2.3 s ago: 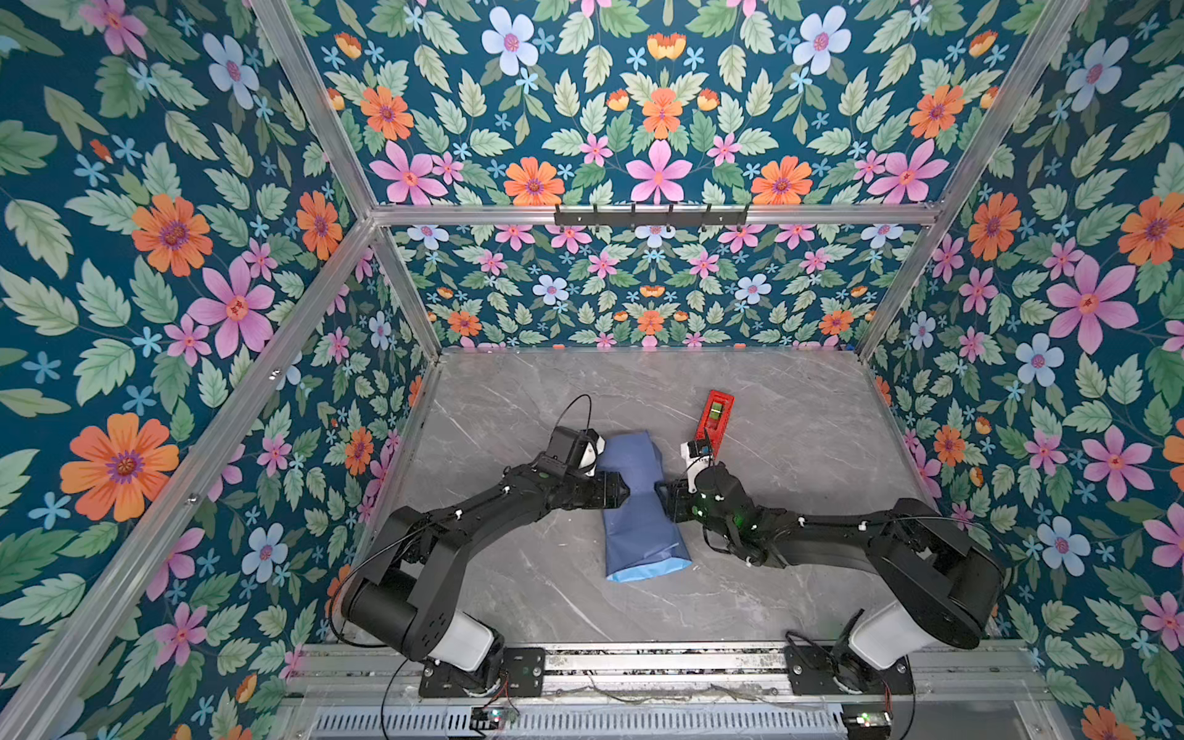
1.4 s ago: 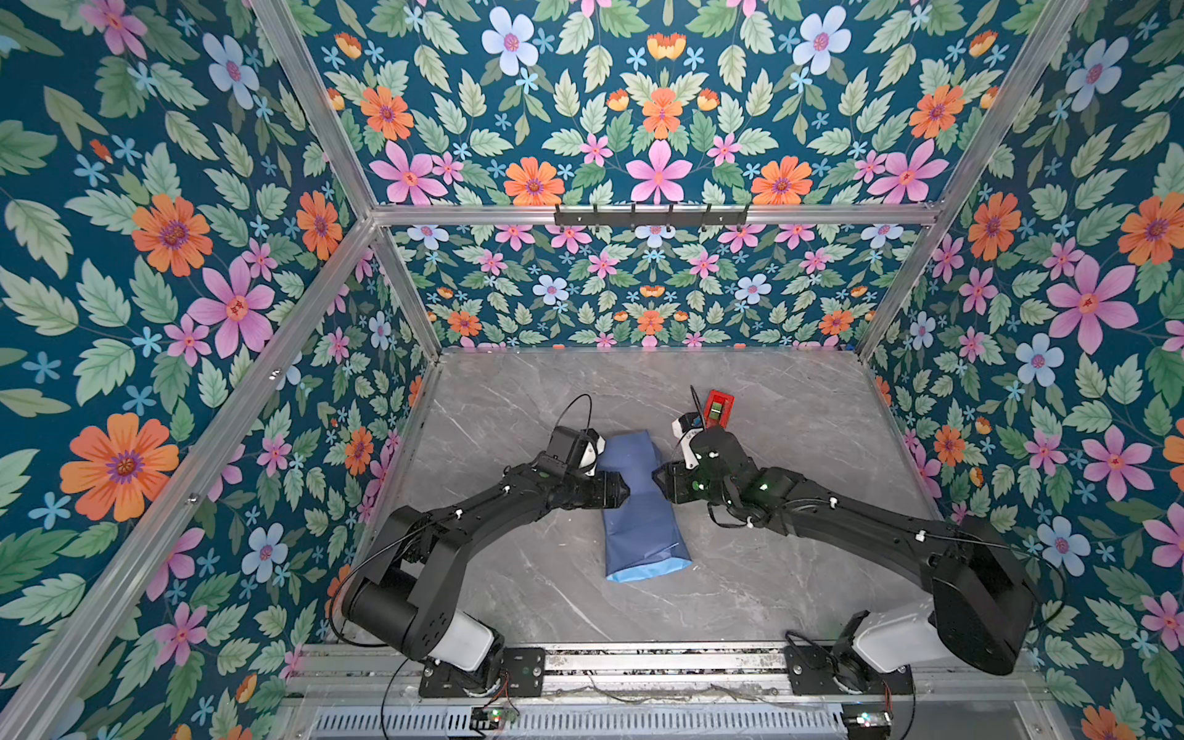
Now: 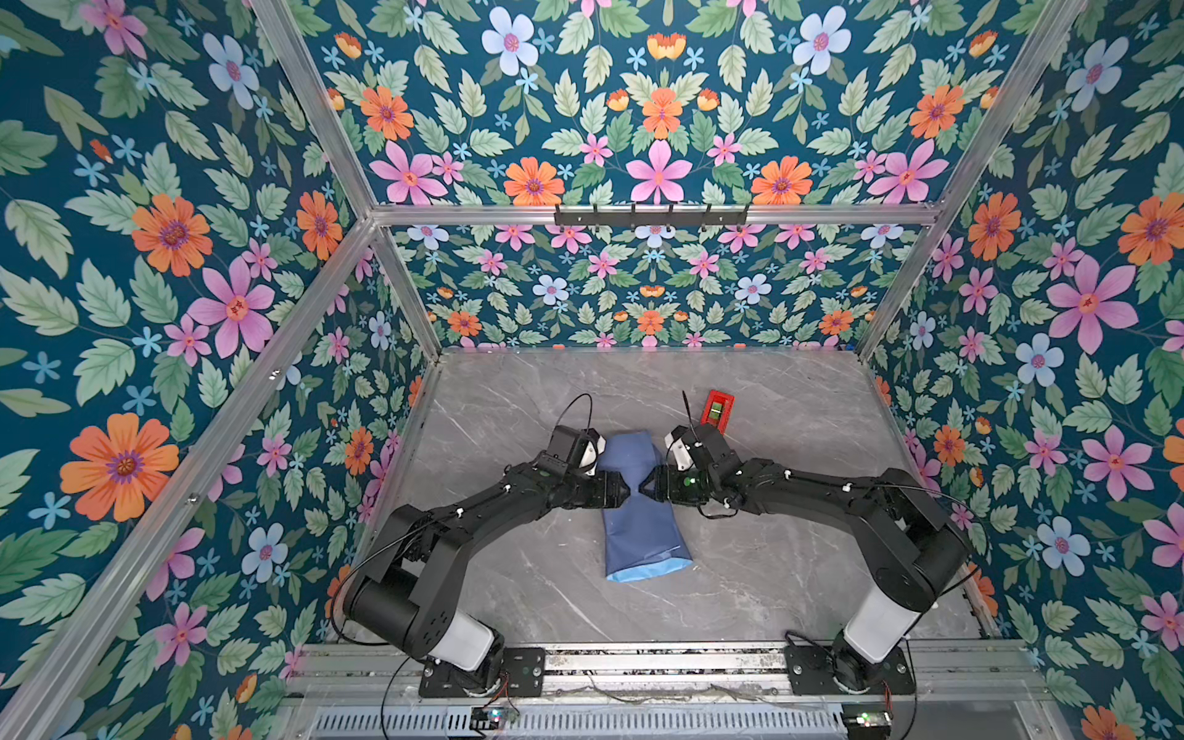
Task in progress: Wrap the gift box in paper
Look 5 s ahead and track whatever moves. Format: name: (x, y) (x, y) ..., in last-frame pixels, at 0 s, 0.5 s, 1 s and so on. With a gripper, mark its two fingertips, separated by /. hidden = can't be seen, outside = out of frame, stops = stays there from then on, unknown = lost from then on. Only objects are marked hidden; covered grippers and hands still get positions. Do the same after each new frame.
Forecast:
robot's left gripper: (598, 502)/(628, 500) (594, 494)/(628, 492) (592, 503)/(623, 497) (612, 485)/(640, 478) (589, 509)/(623, 507) (595, 533)/(626, 534) (594, 534)/(617, 536) (596, 536)/(616, 537) (594, 536)/(613, 537) (613, 550)/(624, 551) (615, 558)/(620, 558)
robot's right gripper: (640, 489)/(662, 492) (657, 478)/(683, 483) (650, 490)/(673, 495) (658, 469)/(680, 476) (651, 518)/(683, 520) (663, 536)/(691, 537) (666, 533)/(689, 532) (666, 518)/(689, 517) stops

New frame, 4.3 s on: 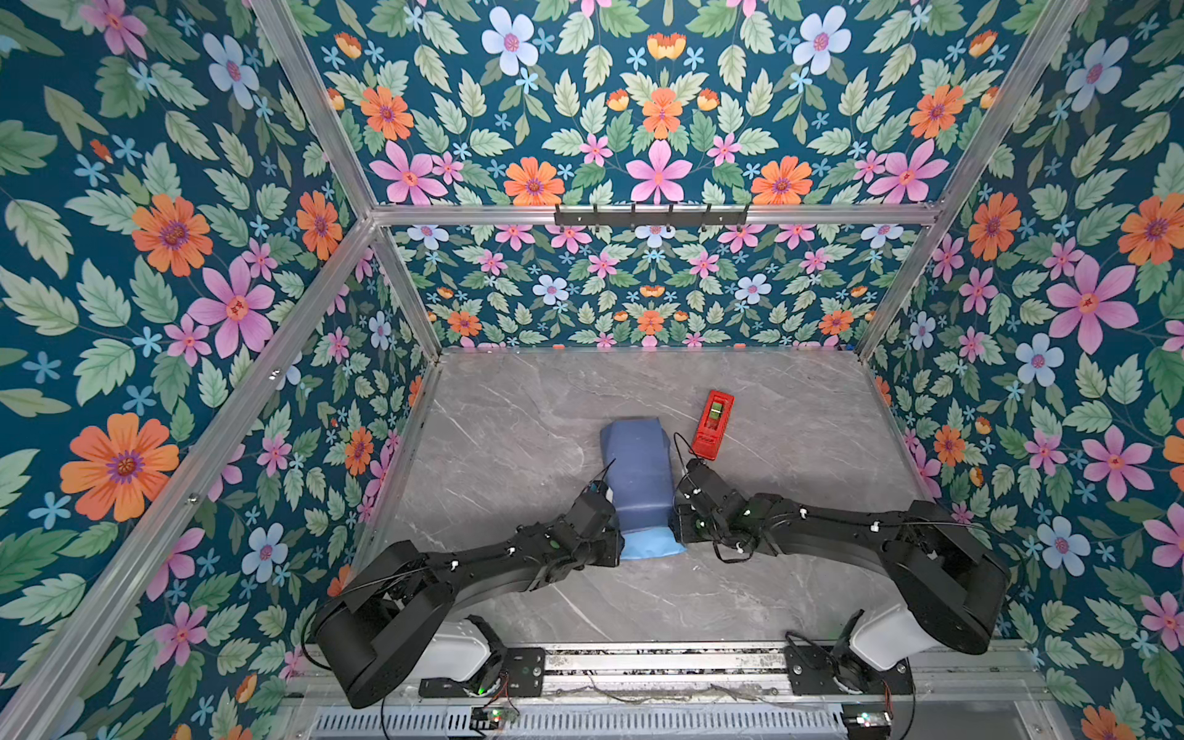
robot's left gripper: (609, 544)/(623, 545) (614, 559)/(621, 559) (615, 558)/(616, 558) (614, 562)/(619, 561) (603, 557)/(624, 554) (618, 555)/(638, 555) (630, 555)/(646, 553) (614, 549)/(631, 547) (610, 532)/(620, 531) (604, 536)/(626, 535) (596, 499)/(639, 511)

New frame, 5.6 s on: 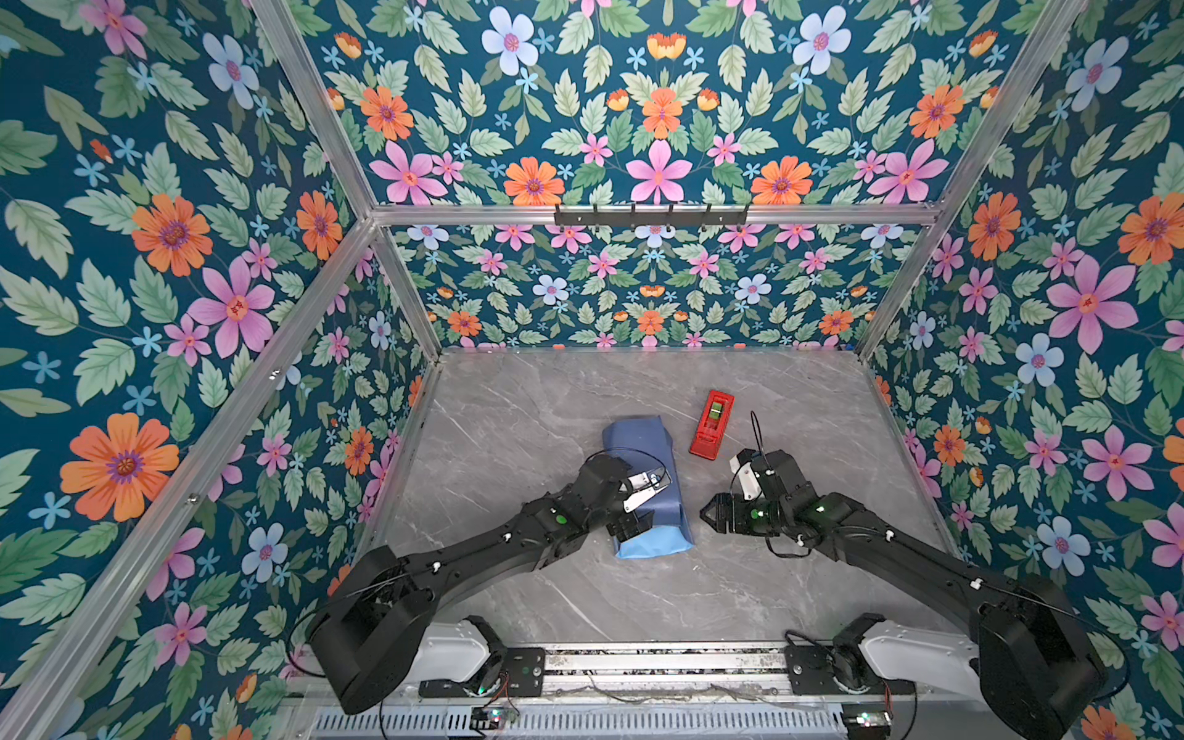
robot's right gripper: (701, 515)/(731, 517) (703, 521)/(734, 525) (697, 517)/(722, 521) (685, 517)/(702, 519) (677, 517)/(691, 519) (672, 515)/(680, 516) stops

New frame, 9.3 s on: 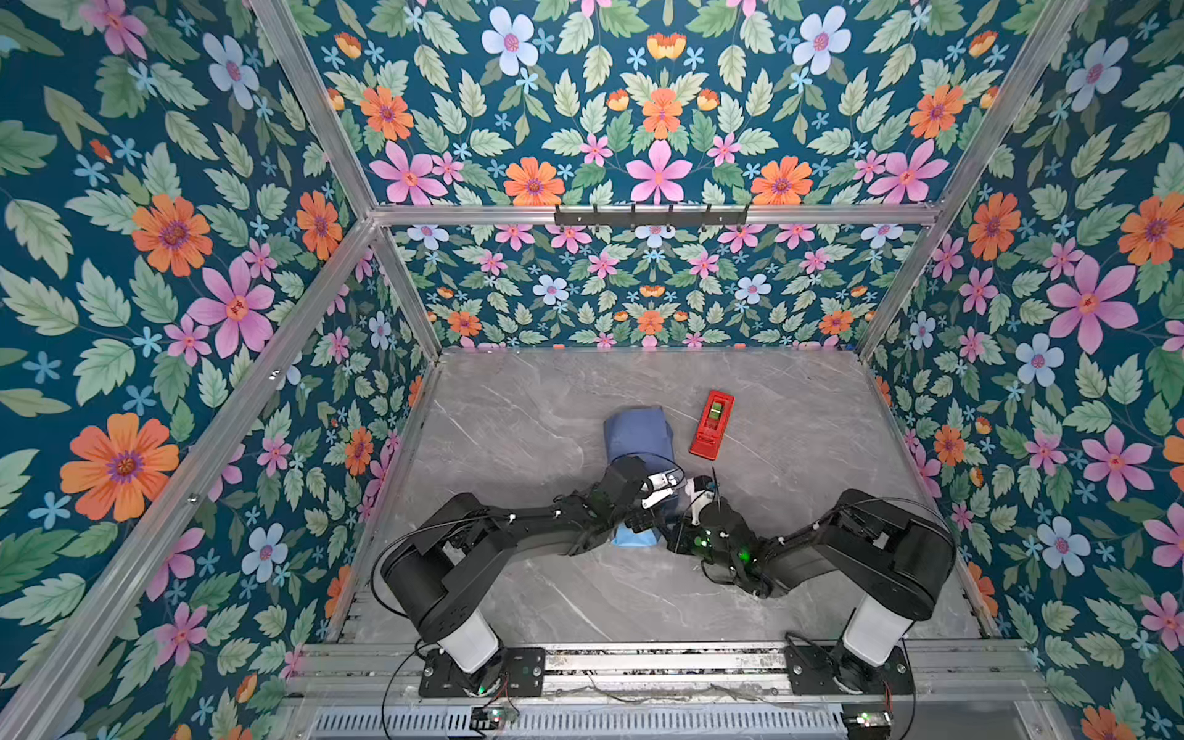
robot's left gripper: (643, 466)/(660, 504) (643, 466)/(660, 504) (643, 465)/(661, 503) (642, 466)/(663, 506) (630, 464)/(658, 503) (582, 481)/(621, 496) (559, 527)/(586, 523) (582, 523)/(595, 521) (598, 513)/(605, 513) (605, 507)/(610, 507) (611, 515)/(616, 515)
robot's right gripper: (659, 523)/(660, 523) (665, 526)/(666, 526) (657, 540)/(658, 540) (659, 521)/(660, 521) (654, 517)/(655, 517) (655, 515)/(659, 515) (651, 476)/(663, 476) (637, 465)/(658, 464) stops

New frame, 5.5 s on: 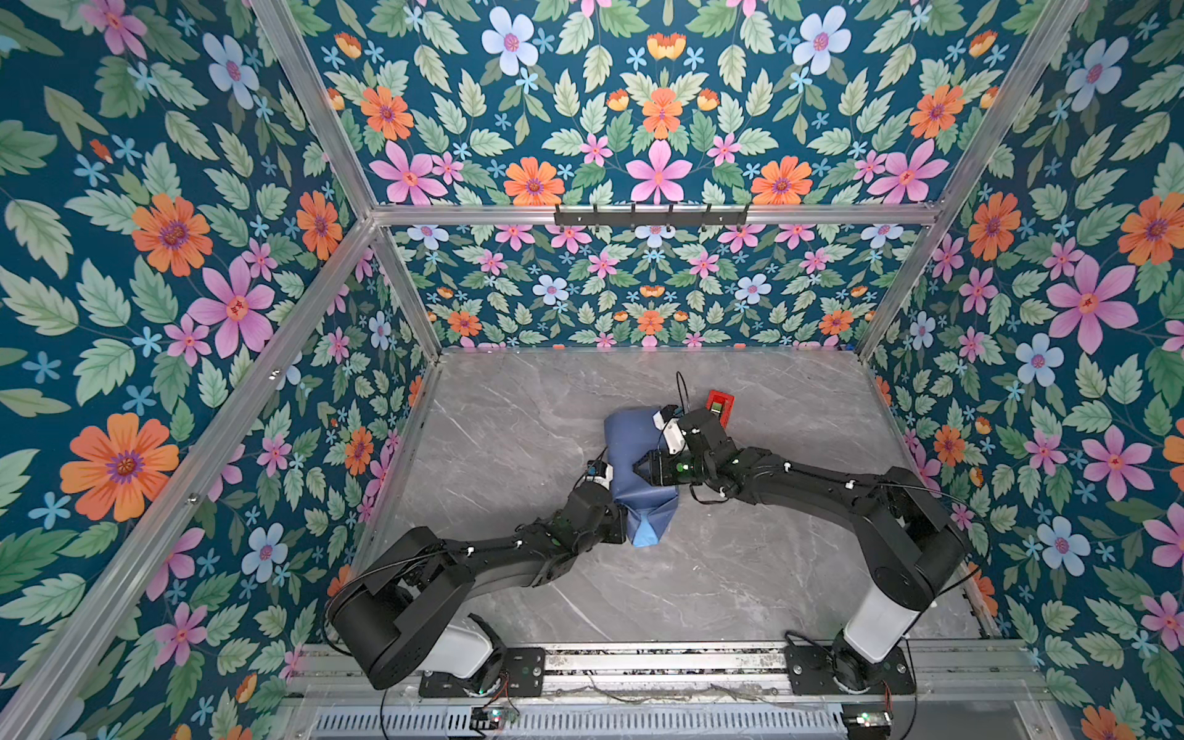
robot's left gripper: (619, 510)/(626, 511) (624, 510)/(632, 511) (622, 512)/(633, 513) (617, 510)/(630, 511) (626, 505)/(632, 505) (630, 505)/(639, 506) (620, 512)/(628, 513) (628, 524)/(635, 526) (638, 537)/(645, 540) (618, 509)/(639, 517) (588, 472)/(616, 468)
robot's right gripper: (635, 469)/(652, 468) (635, 469)/(651, 468) (635, 469)/(651, 468) (634, 467)/(650, 467) (635, 468)/(651, 467) (635, 468)/(652, 467) (635, 468)/(652, 467) (635, 468)/(652, 467) (635, 468)/(652, 467) (634, 460)/(653, 460) (662, 459)/(685, 465)

